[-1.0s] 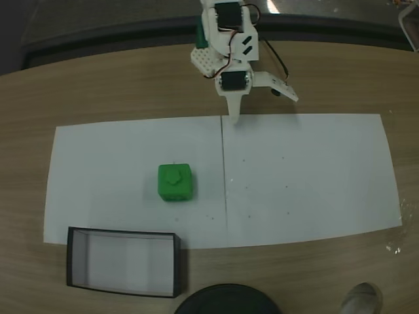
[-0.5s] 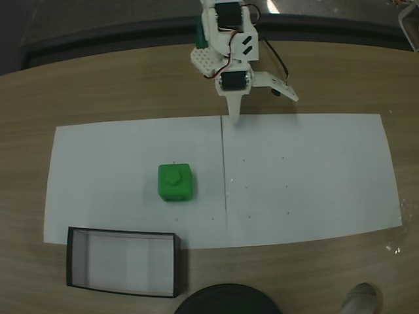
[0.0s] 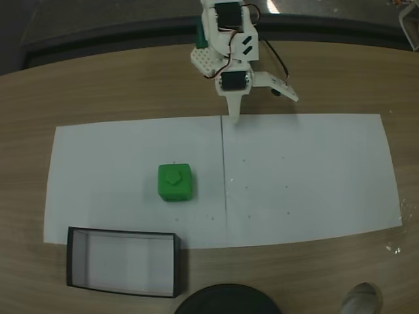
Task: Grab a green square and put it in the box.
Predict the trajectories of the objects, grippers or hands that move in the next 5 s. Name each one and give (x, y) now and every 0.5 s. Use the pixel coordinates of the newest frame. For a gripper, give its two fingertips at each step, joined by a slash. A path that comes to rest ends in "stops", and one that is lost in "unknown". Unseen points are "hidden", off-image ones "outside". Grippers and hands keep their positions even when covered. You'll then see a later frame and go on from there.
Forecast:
green cube: (175, 183) (175, 183) (175, 183) (175, 183) (175, 183) (164, 182) (126, 191) (128, 246) (142, 260) (149, 260) (149, 260)
white robot gripper: (234, 124)/(234, 120) (223, 139)/(223, 134) (208, 150)/(209, 145) (182, 183)/(188, 158) (171, 208)/(180, 165) (158, 202)/(169, 171) (115, 215)/(133, 191) (114, 264)/(134, 232) (107, 274)/(141, 237) (129, 237)/(140, 218) outside

